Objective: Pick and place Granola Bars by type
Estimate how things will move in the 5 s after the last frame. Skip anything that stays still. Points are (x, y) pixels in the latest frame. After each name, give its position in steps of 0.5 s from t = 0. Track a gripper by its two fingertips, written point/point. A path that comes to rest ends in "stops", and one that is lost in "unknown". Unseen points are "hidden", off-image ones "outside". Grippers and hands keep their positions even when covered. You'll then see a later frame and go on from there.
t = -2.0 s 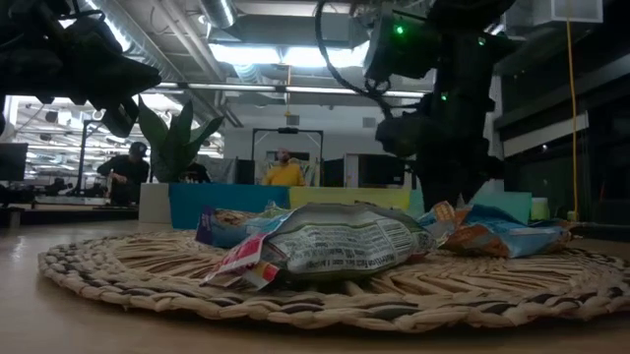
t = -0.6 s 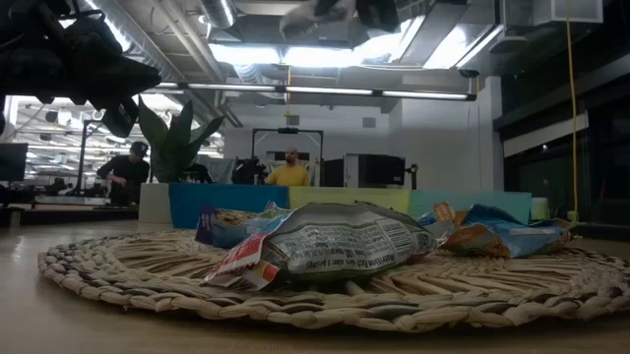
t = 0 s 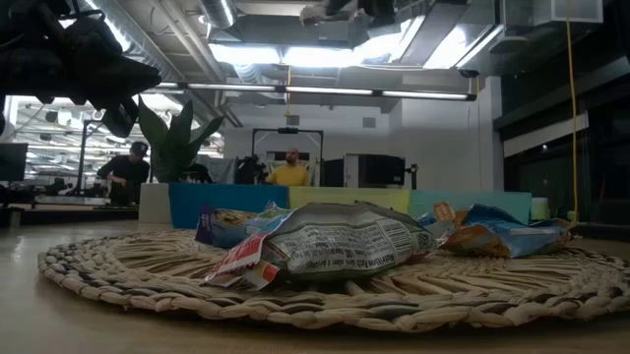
silver-white granola bar: (333, 10) (352, 53) (356, 102) (342, 157) (336, 186) (337, 193) hidden hidden hidden hidden hidden
robot's right gripper: (330, 22)/(331, 25) (351, 63)/(352, 65) (360, 111)/(362, 112) (346, 161)/(347, 162) (336, 188)/(337, 189) (338, 194)/(340, 196) (347, 192)/(353, 196) (342, 127)/(347, 132) (350, 55)/(356, 65) outside/(388, 11) (461, 70)/(457, 90)

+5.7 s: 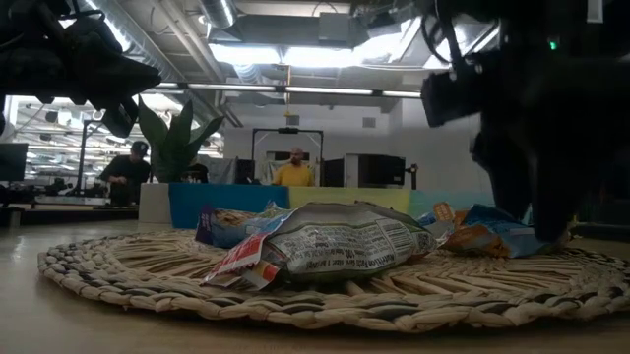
blue and orange granola bar: (505, 233) (503, 232) (501, 226) (489, 198) (438, 90) (408, 6) hidden hidden (346, 29) (341, 76) (331, 126)
chocolate chip bar with red end: (325, 246) (334, 247) stops
robot's right gripper: (532, 252)/(502, 244) (534, 267)/(514, 259) (524, 263)/(521, 262) (522, 234)/(519, 234) (467, 119)/(465, 123) (422, 20)/(423, 27) outside outside/(352, 0) (365, 49)/(365, 51) (352, 97)/(353, 98) (342, 143)/(343, 145)

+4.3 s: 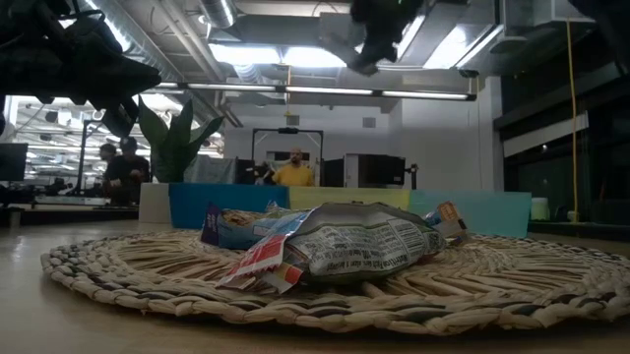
blue and orange granola bar: (346, 54) (332, 109) (330, 152) hidden hidden hidden hidden hidden hidden hidden hidden
robot's right gripper: (358, 71)/(358, 73) (343, 125)/(343, 126) (342, 166)/(343, 168) (354, 208)/(355, 209) (353, 207)/(357, 211) (341, 178)/(346, 182) (340, 108)/(347, 115) (355, 30)/(363, 46) outside/(342, 13) (320, 90)/(334, 107) (293, 127)/(312, 146)

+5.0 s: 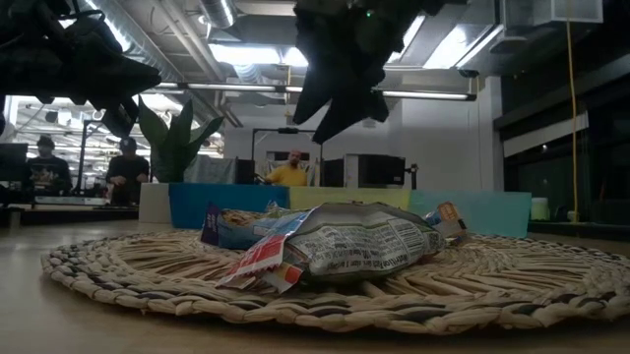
light blue and red granola bar: hidden hidden hidden hidden (312, 183) (303, 116) (336, 82) (377, 62) (401, 52) (425, 41) (443, 71)
chocolate chip bar with red end: (336, 247) (336, 247) (355, 252) (375, 258) stops
blue granola bar with purple ends: (274, 228) (274, 228) (282, 229) (291, 231) stops
round woven placemat: (339, 275) (339, 275) (334, 282) (330, 289) stops
robot's right gripper: (293, 127)/(312, 146) (291, 184)/(325, 201) (289, 230)/(325, 239) (298, 235)/(313, 239) (292, 206)/(299, 209) (264, 120)/(270, 124) (284, 73)/(289, 78) (346, 85)/(348, 88) (361, 63)/(363, 66) (400, 48)/(402, 50) (424, 77)/(427, 78)

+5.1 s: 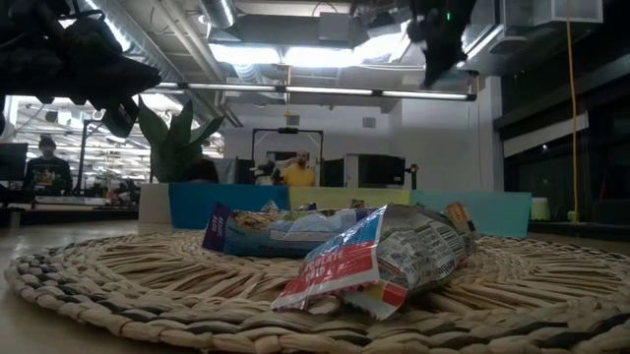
light blue and red granola bar: (446, 79) (450, 146) (451, 162) (452, 179) (461, 201) hidden hidden hidden hidden hidden hidden
robot's right gripper: (427, 92)/(430, 93) (428, 154)/(430, 156) (431, 186)/(433, 187) (432, 191)/(432, 191) (427, 206)/(426, 206) (425, 227)/(424, 227) (425, 227)/(424, 227) (418, 207)/(417, 208) (404, 165)/(405, 168) (398, 57)/(400, 65) outside/(414, 1)

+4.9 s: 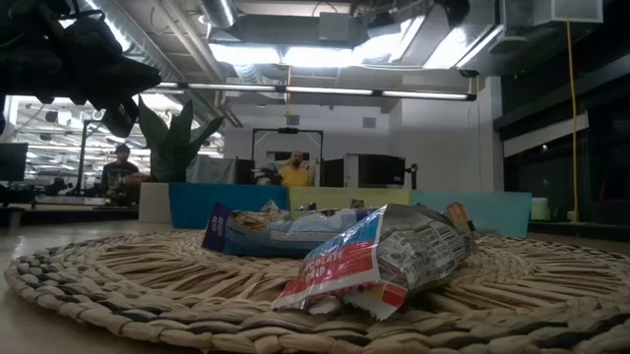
robot's left gripper: (161, 79)/(159, 75) (161, 79)/(159, 75) (161, 80)/(159, 76) (161, 80)/(159, 76) (161, 80)/(159, 76) (175, 85)/(174, 83) (173, 44)/(172, 40) outside (303, 7)/outside (314, 81)/(304, 61) (309, 171)/(284, 172)
robot's right gripper: outside (477, 9)/(467, 28) (516, 27)/(504, 41) (507, 85)/(501, 90) stops

